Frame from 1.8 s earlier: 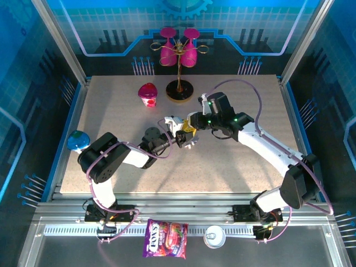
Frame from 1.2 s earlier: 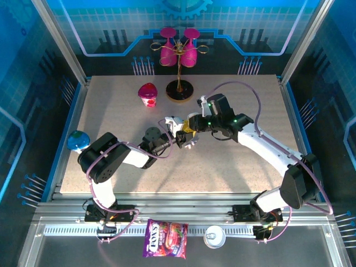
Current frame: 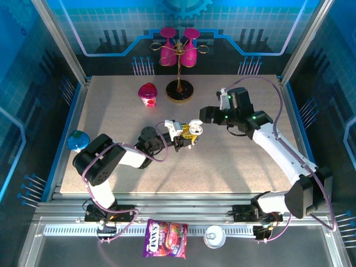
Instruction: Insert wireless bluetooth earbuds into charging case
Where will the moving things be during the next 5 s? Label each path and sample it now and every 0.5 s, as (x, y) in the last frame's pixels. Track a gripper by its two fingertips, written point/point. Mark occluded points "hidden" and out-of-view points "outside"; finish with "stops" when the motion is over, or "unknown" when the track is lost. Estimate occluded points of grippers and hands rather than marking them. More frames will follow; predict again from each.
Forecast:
rounded white charging case: (196, 127) (196, 127) (197, 126) (197, 126) (197, 125) (202, 123) (202, 118) (207, 119) (211, 120) stops
robot's left gripper: (194, 127)/(197, 133) (195, 126)/(197, 131) (195, 124)/(198, 130) (196, 124)/(199, 130) (196, 123)/(198, 128) (190, 122)/(198, 139) (177, 127)/(189, 142) (162, 126)/(177, 137) (152, 130)/(170, 136) (153, 137)/(165, 141) (155, 139)/(165, 143)
robot's right gripper: (201, 112)/(214, 114) (203, 120)/(216, 121) (202, 126)/(210, 131) (198, 125)/(199, 129) (198, 124)/(198, 127) (203, 123)/(203, 126) (204, 116)/(206, 118) (208, 117)/(210, 120) (214, 110)/(227, 118) (218, 119)/(233, 125) (218, 118)/(234, 124)

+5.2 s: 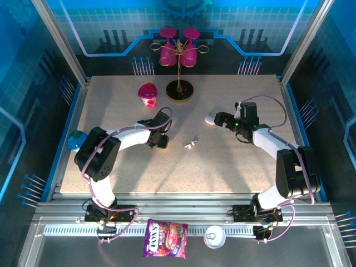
rectangular white charging case: hidden (167, 136) (183, 136) (188, 140) (189, 138) (197, 126) (197, 123) (194, 126) (192, 129) (190, 131) (190, 132)
robot's left gripper: (157, 139)/(164, 142) (162, 135)/(168, 138) (178, 134)/(182, 141) (184, 135)/(187, 143) (184, 132)/(189, 143) (180, 125)/(192, 143) (185, 125)/(191, 140) (191, 130)/(191, 139) (190, 130)/(191, 137) stops
robot's right gripper: (218, 117)/(234, 123) (212, 119)/(225, 124) (193, 129)/(202, 129) (186, 137)/(191, 137) (188, 135)/(190, 135) (198, 124)/(199, 123) (199, 122)/(200, 120) (195, 128)/(195, 125) (192, 130)/(192, 127) stops

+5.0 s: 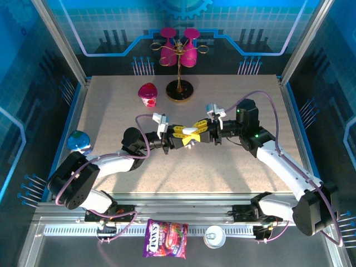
rectangular white charging case: (190, 132) (189, 131) (189, 131) (190, 132) (189, 134) (187, 137) (186, 138) (186, 139) stops
robot's left gripper: (191, 131)/(191, 135) (191, 131)/(191, 135) (191, 131)/(191, 134) (191, 132)/(191, 136) (190, 136)/(191, 139) (187, 137)/(188, 141) (187, 138)/(187, 142) (187, 140)/(187, 144) stops
robot's right gripper: (192, 132)/(192, 129) (191, 130)/(191, 127) (191, 131)/(191, 128) (191, 132)/(193, 123) (192, 127)/(198, 116) (202, 120)/(212, 110) (201, 129)/(210, 129) (186, 135)/(194, 133) (186, 141)/(193, 139) (190, 147)/(195, 146) (191, 147)/(195, 145)

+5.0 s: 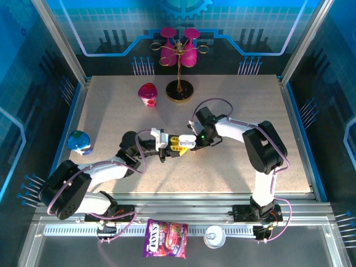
rectangular white charging case: (187, 141) (187, 141) (186, 140) (185, 136) (185, 135) (185, 133) (185, 133) stops
robot's left gripper: (187, 142)/(188, 146) (187, 142)/(188, 146) (187, 139)/(187, 143) (185, 136)/(186, 140) (185, 136)/(186, 139) (184, 135)/(186, 138) stops
robot's right gripper: (191, 147)/(195, 146) (191, 148)/(194, 146) (195, 145)/(198, 144) (204, 128)/(206, 127) (200, 122)/(202, 120) (191, 129)/(192, 127) (190, 129)/(191, 127) (189, 131)/(193, 125) (202, 121)/(213, 113) (199, 129)/(209, 129) (184, 143)/(191, 142)

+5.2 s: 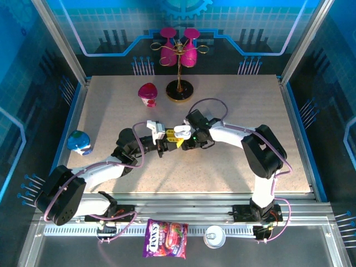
robot's right gripper: (184, 145)/(191, 144) (180, 144)/(188, 142) (177, 144)/(184, 141) (175, 153)/(182, 149) (176, 155)/(184, 150) (183, 148)/(192, 148) (184, 151)/(193, 152) (182, 150)/(189, 150) (181, 148)/(188, 148) (182, 151)/(189, 150) (180, 151)/(188, 150)

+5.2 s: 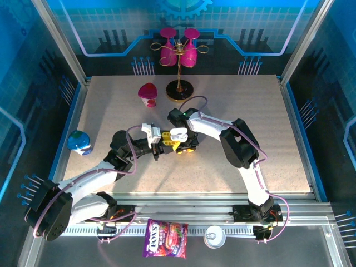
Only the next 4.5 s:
rectangular white charging case: (179, 135) (179, 135) (179, 135) (179, 135) (179, 135) (179, 135) (180, 131) (182, 126) (179, 124) (173, 121)
white wireless earbud: (182, 136) (182, 136) (182, 136) (183, 136) (183, 136) (183, 136) (184, 132) (186, 127) (182, 124) (176, 122)
white wireless earbud: (184, 150) (183, 149) (182, 148) (182, 147) (183, 148) (184, 148) (204, 135) hidden hidden (184, 166)
robot's left gripper: (179, 136)/(180, 140) (179, 136)/(180, 140) (179, 136)/(180, 140) (179, 136)/(180, 140) (179, 136)/(180, 140) (179, 136)/(180, 139) (180, 132)/(182, 135) (182, 128)/(184, 131) (183, 126)/(185, 128) (173, 124)/(175, 126)
robot's right gripper: (181, 151)/(188, 150) (176, 145)/(183, 145) (177, 144)/(186, 143) (178, 146)/(185, 145) (180, 146)/(185, 145) (183, 146)/(188, 145) (203, 131)/(208, 131) (199, 118)/(206, 117) (191, 115)/(197, 114) (200, 127)/(211, 127)

